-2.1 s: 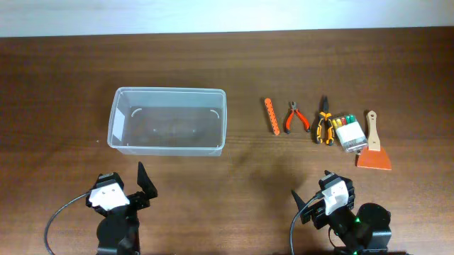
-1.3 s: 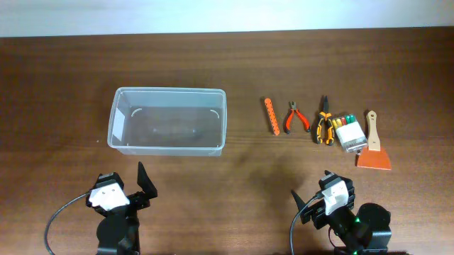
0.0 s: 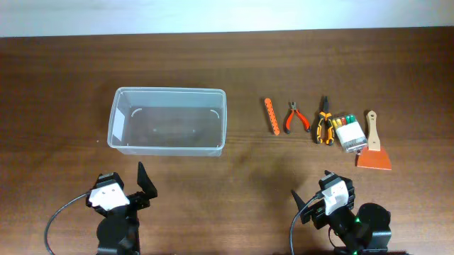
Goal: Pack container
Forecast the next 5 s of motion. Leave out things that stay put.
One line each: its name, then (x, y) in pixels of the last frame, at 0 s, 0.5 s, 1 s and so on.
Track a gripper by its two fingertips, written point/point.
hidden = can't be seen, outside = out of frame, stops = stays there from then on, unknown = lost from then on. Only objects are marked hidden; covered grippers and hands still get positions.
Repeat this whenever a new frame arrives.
robot's right gripper: (294, 191)/(324, 173) (294, 191)/(324, 173) (294, 191)/(324, 173) (294, 191)/(324, 173) (294, 191)/(324, 173) (294, 191)/(324, 173) (294, 191)/(324, 173) (294, 191)/(324, 173) (290, 189)/(320, 168) (280, 199)/(301, 170) (295, 135)/(325, 119)

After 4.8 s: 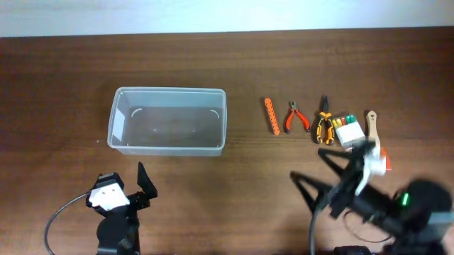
clear plastic container: (168, 121) (168, 121) (168, 121) (168, 121) (173, 122) (210, 123) (218, 123) stops
robot's right gripper: (292, 174)/(317, 152) (268, 91)/(298, 77) (213, 113)/(247, 108) (210, 117)/(234, 119) (227, 128)/(238, 129) (267, 125)/(276, 125) (255, 106)/(287, 107) (366, 75)/(403, 86) (368, 115)/(398, 126) (359, 135)/(382, 144) (361, 140)/(376, 146)

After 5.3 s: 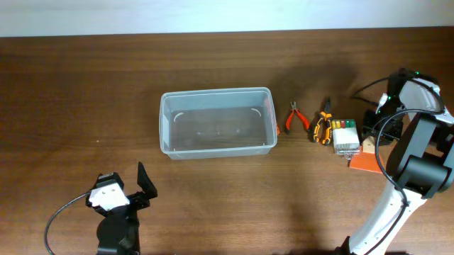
orange scraper with wooden handle: (369, 147) (368, 147) (368, 147) (367, 147) (371, 132) (302, 79) (273, 99) (243, 118) (236, 125) stops
clear pack of colourful screwdrivers: (345, 137) (345, 137) (345, 137) (345, 137) (346, 131) (341, 128) (350, 130) (359, 132) hidden (361, 132) (361, 132)
robot's right gripper: (363, 141)/(373, 145) (362, 140)/(376, 147) (360, 144)/(375, 150) (361, 142)/(370, 146) (367, 119)/(377, 124) (292, 71)/(301, 70) (227, 93)/(233, 86) (235, 127)/(246, 106) (229, 91)/(258, 67) (325, 72)/(362, 75) (346, 119)/(378, 127)

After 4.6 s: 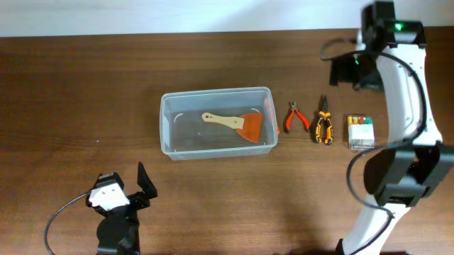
clear pack of colourful screwdrivers: (361, 132) (361, 132) (324, 128) (279, 123) (233, 118) (242, 123) (247, 123) stops
robot's right gripper: (334, 84)/(370, 89) (347, 122)/(378, 131) (346, 131)/(363, 137) (341, 75)/(360, 79) (218, 113)/(229, 96) (239, 135)/(251, 110) (234, 90)/(260, 65) (320, 68)/(357, 70) (326, 113)/(358, 120) (326, 131)/(347, 135) (333, 137)/(337, 138)

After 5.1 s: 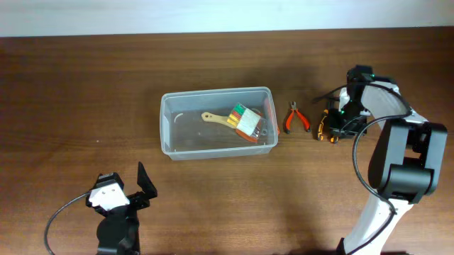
yellow and black long-nose pliers: (328, 120) (327, 61) (241, 103) (194, 132) (203, 142) stops
small red cutting pliers: (297, 118) (297, 118) (297, 118) (297, 118) (297, 118) (297, 118) (297, 118) (297, 118) (295, 112) (290, 86) (247, 78)
robot's right gripper: (335, 137)/(336, 137) (329, 79)/(331, 80) (210, 111)/(211, 109) (214, 134)/(214, 132) (213, 118)/(230, 89) (318, 56)/(356, 58) (306, 112)/(333, 113) (297, 127)/(318, 126) (297, 130)/(306, 129) (308, 120)/(308, 120) (244, 83)/(244, 83)

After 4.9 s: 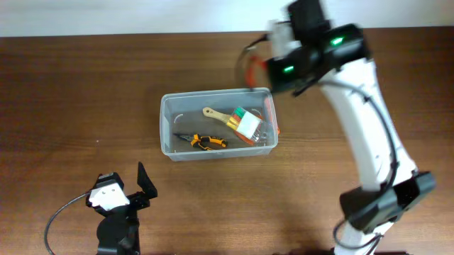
clear plastic container: (219, 124) (219, 124) (219, 124) (219, 124) (209, 126) (205, 126) stops
orange scraper with wooden handle: (236, 124) (236, 124) (236, 124) (236, 124) (227, 125) (223, 126) stops
clear pack of colourful screwdrivers: (248, 125) (249, 127) (248, 126) (248, 125) (238, 127) (235, 127) (234, 127) (234, 127) (234, 127) hidden (235, 128)
yellow and black long-nose pliers: (203, 142) (203, 142) (203, 142) (203, 142) (194, 143) (191, 144) stops
small red cutting pliers: (258, 69) (202, 117) (195, 130) (196, 131) (188, 132) (184, 132) (184, 132) (184, 132) (184, 132) (181, 132) (179, 131)
orange bit holder strip: (272, 116) hidden hidden (272, 116) (272, 116) (272, 116) (276, 117) (286, 113) (230, 84) (199, 125) (197, 135)
robot's right gripper: (271, 77)/(272, 77) (206, 118)/(206, 118) (203, 128)/(219, 101) (273, 58)/(309, 50) (268, 109)/(294, 113) (264, 110)/(283, 110) (271, 120)/(279, 121) (284, 119)/(285, 119) (233, 81)/(235, 79) (198, 140)/(198, 138) (207, 140)/(214, 108)

